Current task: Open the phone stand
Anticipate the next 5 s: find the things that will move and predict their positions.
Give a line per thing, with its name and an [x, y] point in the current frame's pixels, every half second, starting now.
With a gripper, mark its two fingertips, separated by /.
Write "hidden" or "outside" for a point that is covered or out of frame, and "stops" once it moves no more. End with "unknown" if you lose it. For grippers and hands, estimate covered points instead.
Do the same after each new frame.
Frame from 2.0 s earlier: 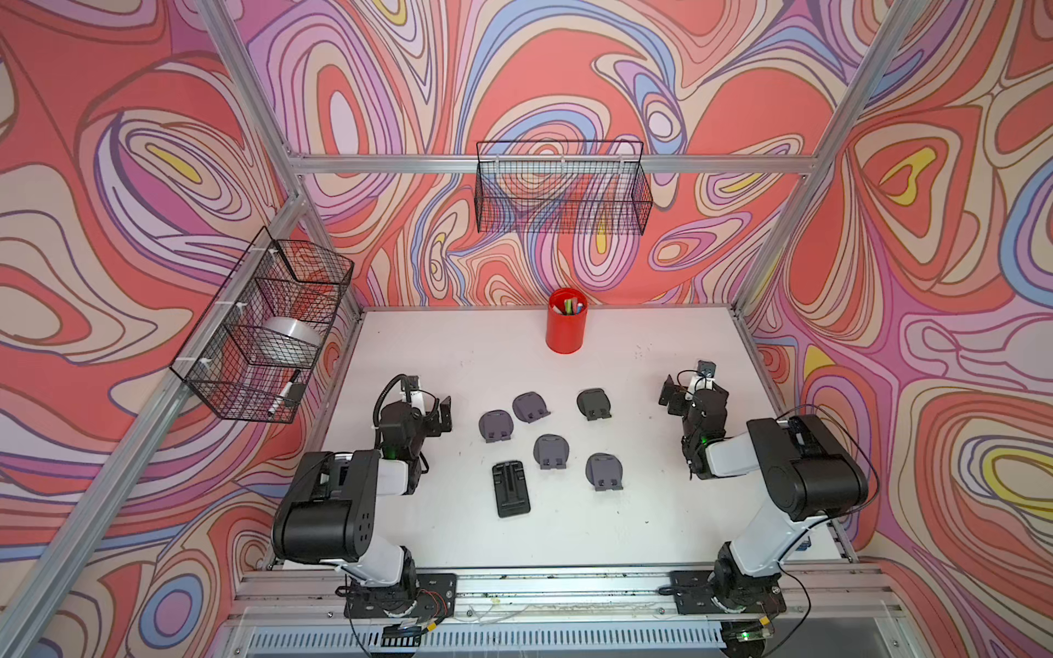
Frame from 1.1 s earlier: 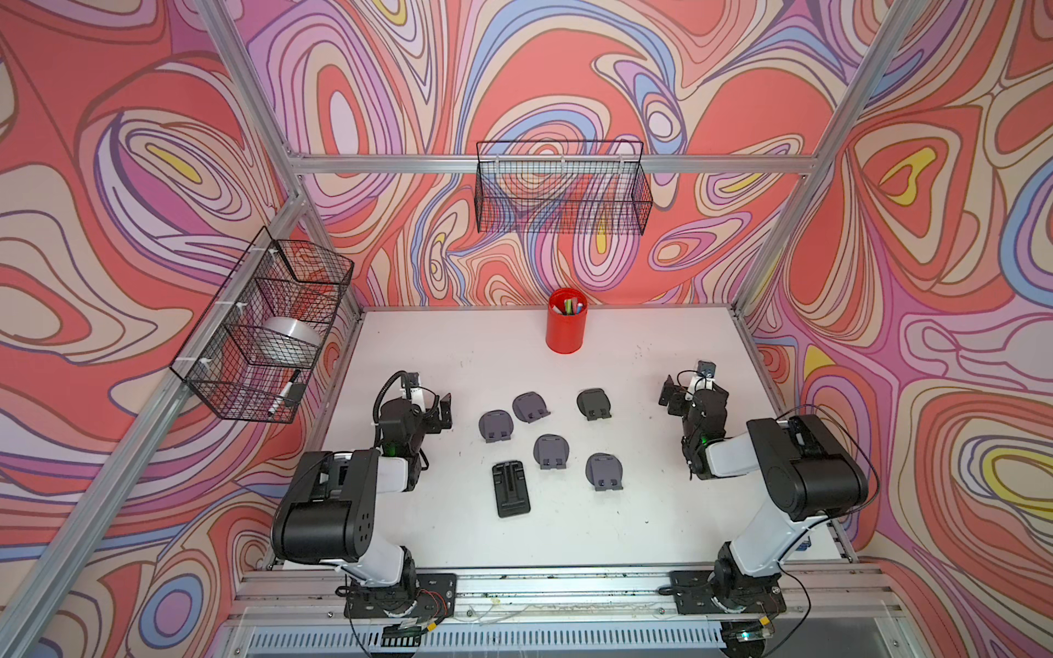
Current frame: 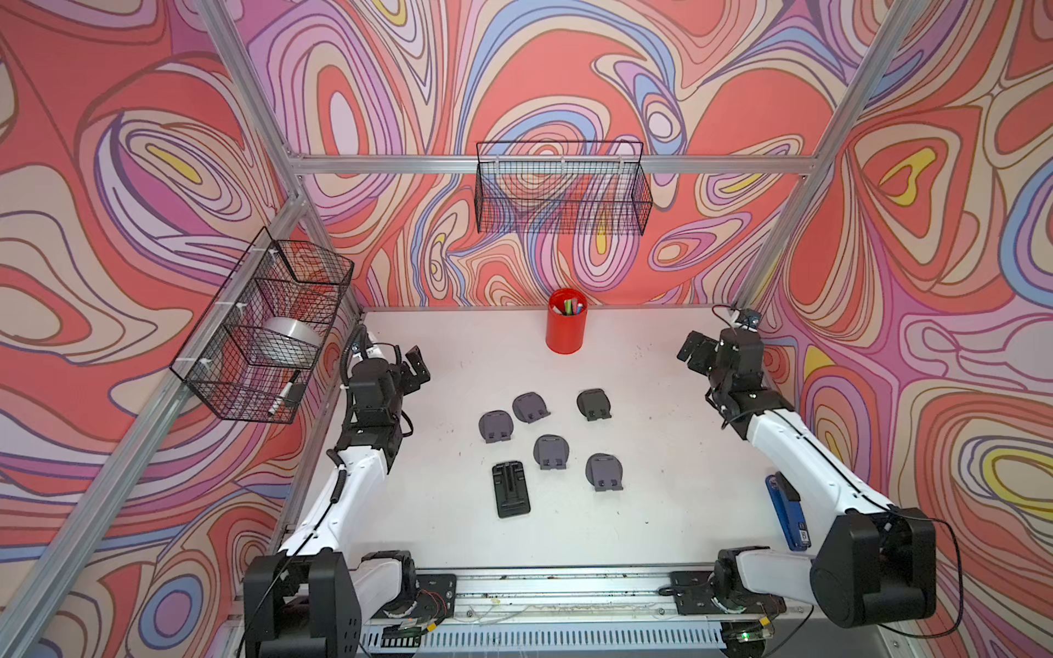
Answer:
dark grey phone stand: [594, 403] [594, 403] [594, 403] [594, 403] [594, 403] [594, 403] [594, 403] [597, 390] [598, 378] stops
robot's left gripper: [374, 367]/[414, 350] [400, 391]/[437, 373] [405, 392]/[443, 374] [406, 392]/[443, 374] [407, 392]/[444, 375] [407, 393]/[444, 375] [420, 396]/[456, 379] [506, 397]/[538, 384] [567, 385]/[578, 380] [571, 381]/[579, 377] [579, 378]/[585, 375]
robot's right gripper: [689, 336]/[729, 353] [606, 376]/[646, 376] [582, 397]/[617, 392] [579, 401]/[610, 396] [580, 404]/[609, 400] [583, 407]/[607, 404] [585, 407]/[607, 404] [589, 389]/[611, 388] [589, 380]/[611, 380] stops

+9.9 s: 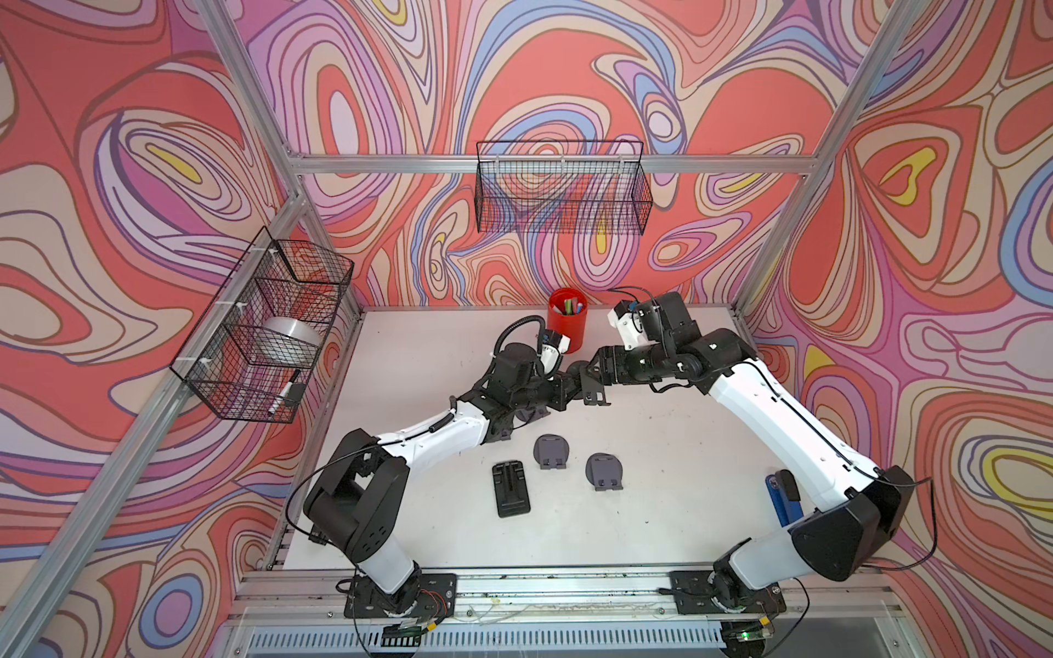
dark grey phone stand: [587, 383] [579, 379] [568, 385] [574, 370] [586, 360] [590, 362] [593, 364] [594, 366] stops
robot's left gripper: [584, 382]/[585, 382] [577, 378]/[578, 378] [564, 387]/[565, 388] [582, 356]/[583, 357] [588, 356]/[588, 356] [595, 363]/[595, 363] [598, 363]/[598, 363] [600, 364]/[601, 365] [601, 367]/[602, 367] stops
robot's right gripper: [587, 370]/[612, 370] [594, 369]/[611, 367] [606, 355]/[616, 355] [599, 367]/[608, 369] [595, 358]/[603, 358] [593, 353]/[599, 353] [595, 353]/[599, 352] [597, 353]/[598, 352] [600, 356]/[601, 356] [598, 360]/[600, 358] [586, 368]/[587, 367]

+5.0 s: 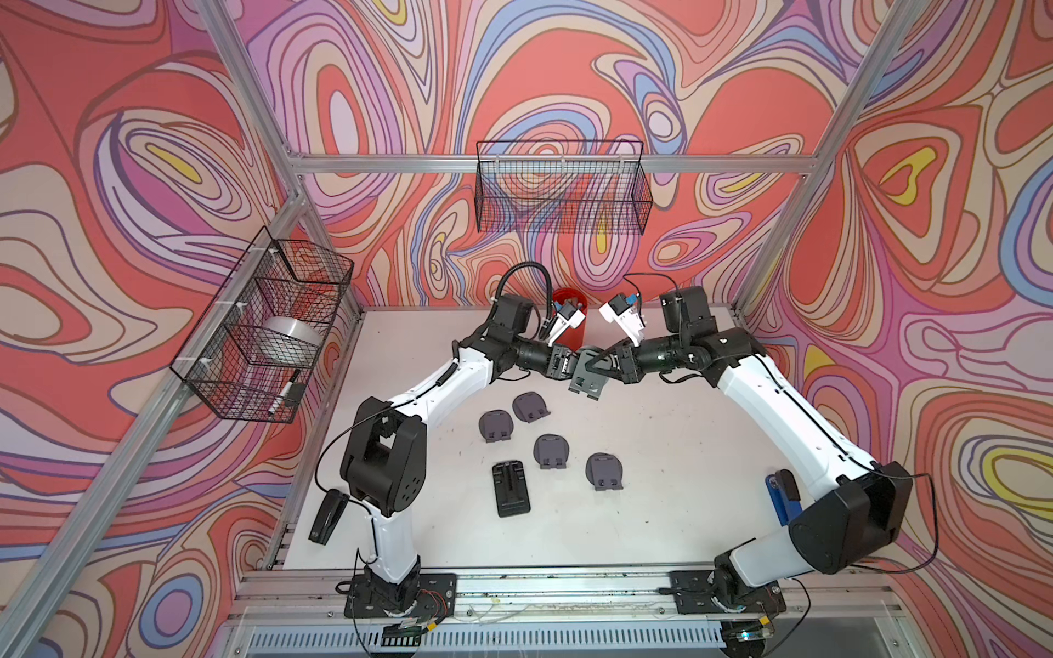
dark grey phone stand: [589, 372] [587, 373] [586, 377] [586, 378] [586, 377] [598, 371] [628, 378] [625, 387] stops
robot's left gripper: [595, 372]/[596, 372] [595, 372]/[596, 372] [594, 377]/[594, 377] [593, 379]/[593, 379] [591, 378]/[591, 378] [605, 372]/[606, 372] [631, 377]/[632, 377] [623, 389]/[624, 388] [620, 391]/[623, 390] [611, 390]/[617, 387] [600, 389]/[606, 386]
robot's right gripper: [586, 368]/[587, 367] [585, 369]/[585, 369] [584, 375]/[584, 375] [585, 379]/[585, 378] [583, 379]/[589, 372] [605, 366]/[620, 357] [645, 360]/[662, 360] [645, 365]/[662, 364] stops

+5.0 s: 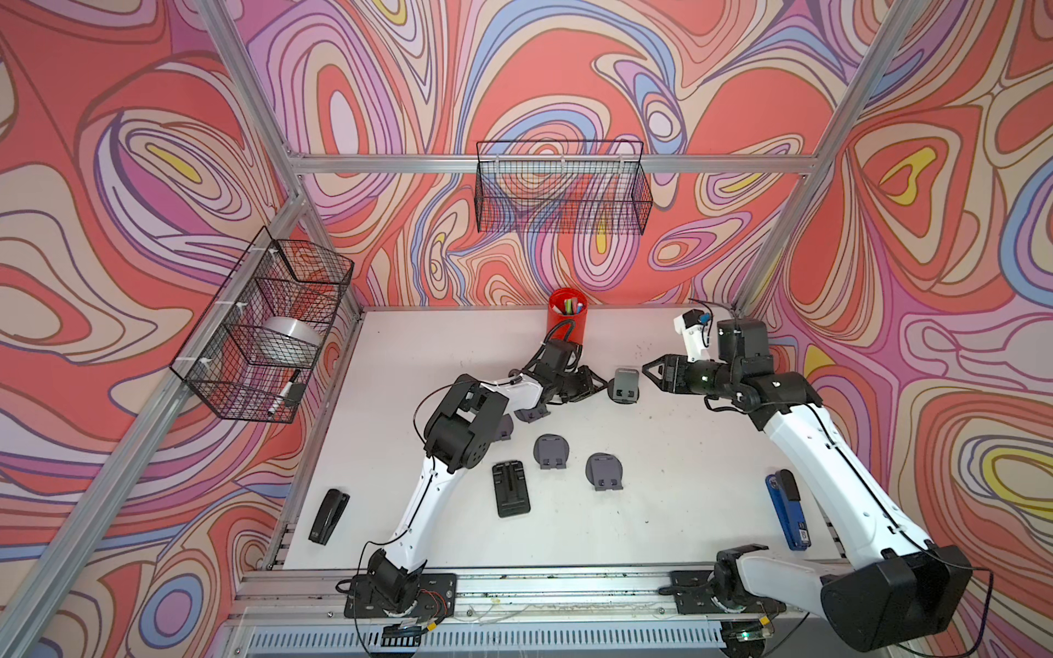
purple-grey phone stand: [604, 472] [604, 472] [604, 472] [604, 472] [604, 472] [604, 469] [607, 452] [611, 430] [613, 412] stops
robot's left gripper: [600, 389]/[606, 386] [596, 385]/[603, 382] [549, 361]/[577, 354] [513, 353]/[535, 346] [490, 366]/[517, 359] [478, 380]/[510, 374] [506, 397]/[538, 394] [545, 417]/[570, 414] [577, 416]/[592, 413] [585, 419]/[596, 417] [592, 420]/[602, 418]
robot's right gripper: [644, 369]/[659, 370] [643, 381]/[658, 384] [616, 425]/[638, 429] [599, 461]/[628, 465] [593, 470]/[623, 474] [593, 469]/[617, 472] [598, 457]/[622, 459] [603, 432]/[627, 434] [602, 412]/[626, 414] stops

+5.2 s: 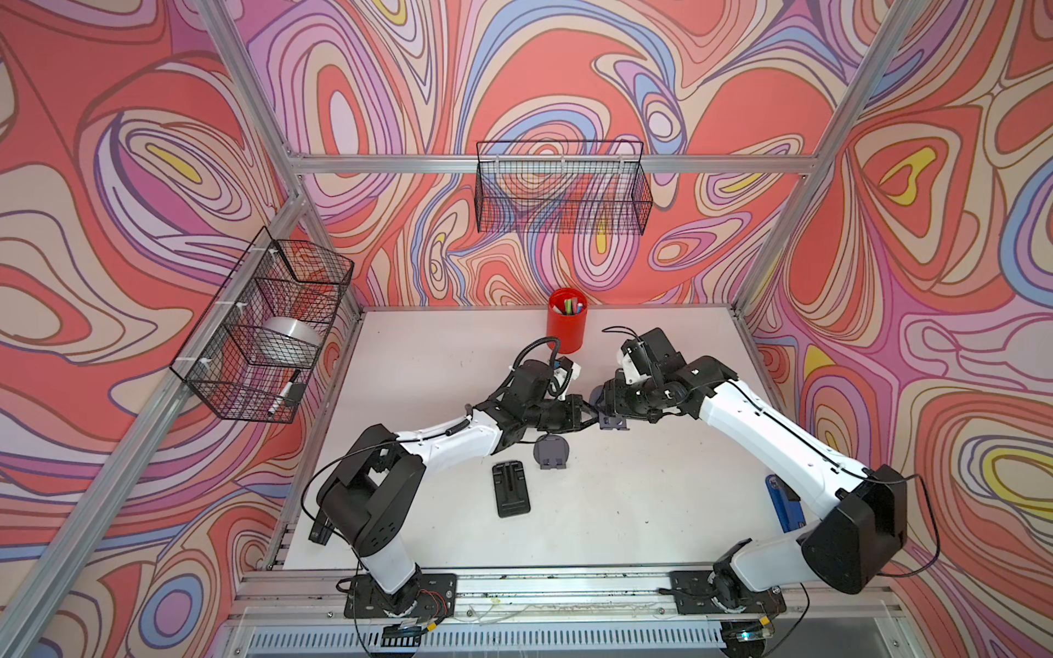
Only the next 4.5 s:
robot's right gripper: [598, 406]/[621, 409] [601, 401]/[624, 405] [601, 399]/[623, 403] [600, 398]/[624, 401] [594, 401]/[625, 403] [594, 405]/[624, 407] [605, 405]/[636, 412] [608, 407]/[637, 424] [607, 389]/[630, 411] [605, 391]/[626, 414]

